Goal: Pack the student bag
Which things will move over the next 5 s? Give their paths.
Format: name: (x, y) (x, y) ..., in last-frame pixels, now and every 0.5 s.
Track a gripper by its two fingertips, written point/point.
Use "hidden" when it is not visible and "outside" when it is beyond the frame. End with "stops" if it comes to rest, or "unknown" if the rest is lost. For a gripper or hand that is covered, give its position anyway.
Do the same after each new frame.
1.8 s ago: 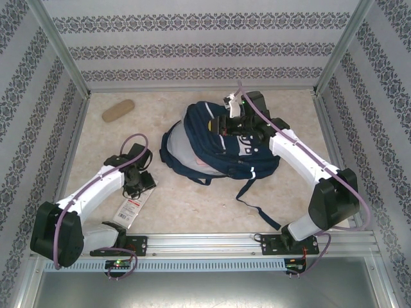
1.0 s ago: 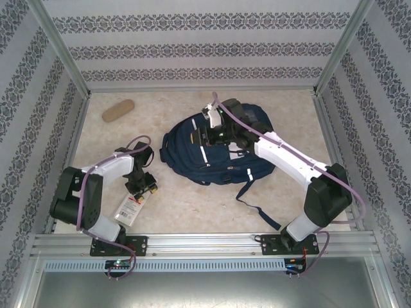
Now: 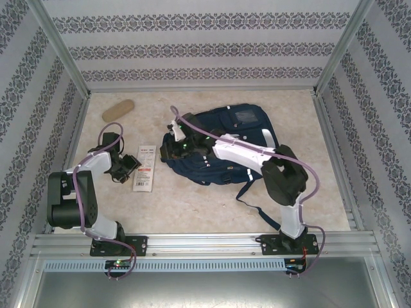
flat white stationery packet: (145, 168) (145, 168) (143, 168) (144, 167) (145, 164) (145, 160) hidden hidden hidden (198, 153) (198, 153)
robot's left gripper: (129, 176)/(138, 168) (131, 177)/(139, 168) (132, 176)/(140, 167) (143, 169)/(146, 166) (145, 166)/(146, 165) (145, 162)/(146, 161) (148, 160)/(149, 159) (172, 148)/(173, 147) (201, 139)/(202, 138) (190, 146)/(206, 138) (164, 134)/(183, 126)
robot's right gripper: (161, 155)/(166, 155) (153, 168)/(158, 168) (150, 167)/(154, 168) (149, 168)/(153, 168) (155, 157)/(162, 156) (180, 146)/(190, 143) (185, 146)/(185, 146) (201, 122)/(202, 122) (206, 121)/(207, 121) stops

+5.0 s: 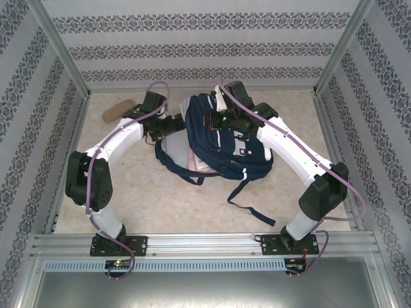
tan glasses case: (118, 110) (118, 110) (118, 110) (118, 110) (118, 110) (119, 111) (122, 114) (127, 124) (132, 134) (133, 137) (131, 138)
robot's left gripper: (165, 134)/(184, 127) (121, 117)/(135, 104) (117, 109)/(127, 94) (122, 128)/(130, 112) (123, 127)/(133, 110) (111, 106)/(118, 89) (110, 111)/(118, 95) (118, 122)/(125, 106) (135, 139)/(144, 122) (123, 142)/(136, 125) (119, 127)/(137, 117)
robot's right gripper: (206, 121)/(207, 121) (204, 122)/(205, 122) (204, 122)/(205, 122) (202, 123)/(203, 123) (199, 126)/(200, 126) (200, 126)/(200, 126) (198, 126)/(199, 126) (197, 127)/(198, 127) (196, 129)/(197, 129) stops

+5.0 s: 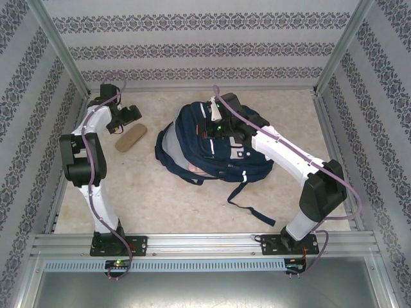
navy blue backpack: (215, 144) (215, 144) (215, 145) (215, 145) (215, 144) (216, 146) (216, 148) (217, 151) (218, 150) (217, 146) (206, 141)
flat white stationery packet: (198, 153) (198, 153) (198, 153) (199, 154) (200, 155) (202, 157) (203, 160) hidden hidden hidden hidden
tan glasses case: (131, 138) (134, 139) (135, 139) (138, 137) (158, 134) (179, 148) (183, 156) (182, 158) hidden hidden hidden
robot's left gripper: (119, 127)/(137, 118) (126, 142)/(144, 134) (126, 141)/(142, 137) (130, 142)/(142, 139) (155, 133)/(166, 129) (179, 152)/(190, 149) (171, 146)/(190, 142) (153, 140)/(168, 138) (169, 140)/(169, 140) (166, 157)/(167, 157) (191, 178)/(191, 178)
robot's right gripper: (198, 131)/(199, 131) (199, 131)/(199, 131) (199, 131)/(199, 131) (201, 132)/(201, 132) (207, 131)/(207, 131) (208, 132)/(209, 132) (209, 134)/(209, 134) (206, 145)/(213, 145) (209, 176)/(215, 176) (222, 171)/(228, 171) (227, 143)/(233, 144)

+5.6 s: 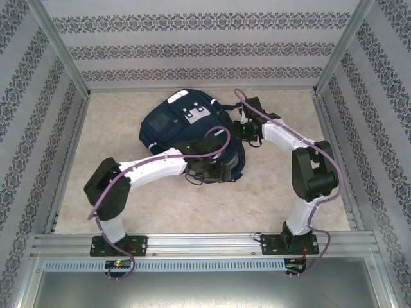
navy blue backpack: (193, 135) (193, 137) (195, 136) (200, 131) (203, 129) (204, 129) (204, 129) (204, 129) (205, 127) (207, 124) (207, 124)
robot's left gripper: (212, 177)/(226, 178) (164, 159)/(177, 154) (151, 160)/(163, 153) (163, 161)/(172, 153) (169, 159)/(176, 152) (171, 158)/(176, 153) (171, 158)/(176, 153) (171, 158)/(176, 153) (173, 156)/(175, 153) (175, 152)/(177, 149) (175, 152)/(177, 149)
robot's right gripper: (231, 134)/(238, 136) (204, 153)/(211, 153) (220, 154)/(226, 154) (228, 138)/(235, 139) (201, 165)/(210, 162) (189, 172)/(197, 169) (186, 169)/(191, 167) (180, 168)/(184, 165) (183, 168)/(188, 165) (185, 169)/(190, 166) (186, 166)/(191, 163)

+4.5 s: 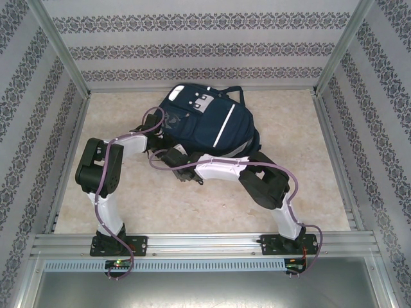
navy blue backpack: (207, 124) (207, 124) (207, 124) (203, 126) (180, 131) (177, 132) (175, 132) (176, 129) stops
robot's left gripper: (175, 152)/(177, 149) (175, 152)/(177, 149) (175, 151)/(176, 150) (169, 150)/(169, 149) (146, 151)/(146, 150) (143, 157)/(151, 148) (154, 166)/(160, 160) (165, 166)/(169, 163) stops
robot's right gripper: (185, 169)/(190, 166) (186, 166)/(191, 163) (191, 163)/(191, 163) (203, 165)/(204, 165) (230, 169)/(231, 169) (213, 168)/(218, 167) (209, 160)/(214, 159) (208, 159)/(215, 158) (193, 172)/(200, 170) (188, 166)/(196, 165) (188, 166)/(197, 165)

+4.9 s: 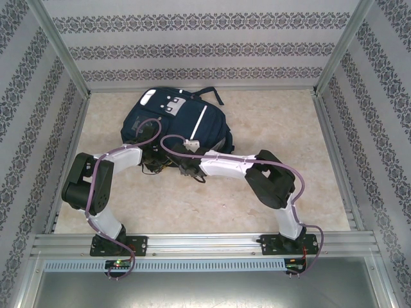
robot's left gripper: (167, 166)/(170, 163) (168, 167)/(171, 163) (168, 166)/(172, 163) (169, 166)/(172, 163) (160, 161)/(160, 161) (142, 160)/(146, 156) (176, 175)/(183, 167) (188, 167)/(188, 167) (179, 166)/(180, 164) (187, 168)/(194, 157) (193, 165)/(193, 164)
robot's right gripper: (188, 166)/(197, 166) (190, 166)/(197, 165) (196, 168)/(199, 167) (197, 168)/(198, 168) (208, 166)/(209, 165) (211, 164)/(211, 164) (192, 171)/(192, 171) (196, 173)/(196, 173) (204, 167)/(205, 167) stops

